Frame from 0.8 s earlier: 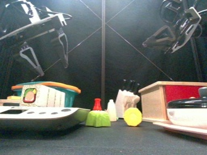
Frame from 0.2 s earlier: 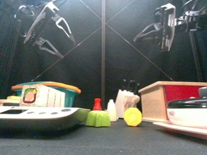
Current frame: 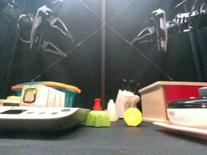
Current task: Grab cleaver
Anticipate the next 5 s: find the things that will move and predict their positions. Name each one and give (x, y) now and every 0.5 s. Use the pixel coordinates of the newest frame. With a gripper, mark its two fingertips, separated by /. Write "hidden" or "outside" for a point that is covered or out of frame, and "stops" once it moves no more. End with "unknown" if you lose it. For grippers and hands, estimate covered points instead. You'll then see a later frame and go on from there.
robot's left gripper: (65, 55)/(70, 43) (68, 54)/(68, 48) (67, 55)/(68, 51) (64, 59)/(66, 55) (63, 61)/(65, 56) (63, 61)/(65, 57) (62, 62)/(64, 58) stops
robot's right gripper: (133, 41)/(133, 41) (127, 45)/(127, 45) (117, 47)/(119, 51) (114, 57)/(118, 62) (120, 67)/(124, 70) (115, 70)/(123, 74) (116, 71)/(124, 75) (117, 74)/(126, 76) (117, 73)/(125, 76) (120, 77)/(128, 79) (121, 80)/(126, 82)

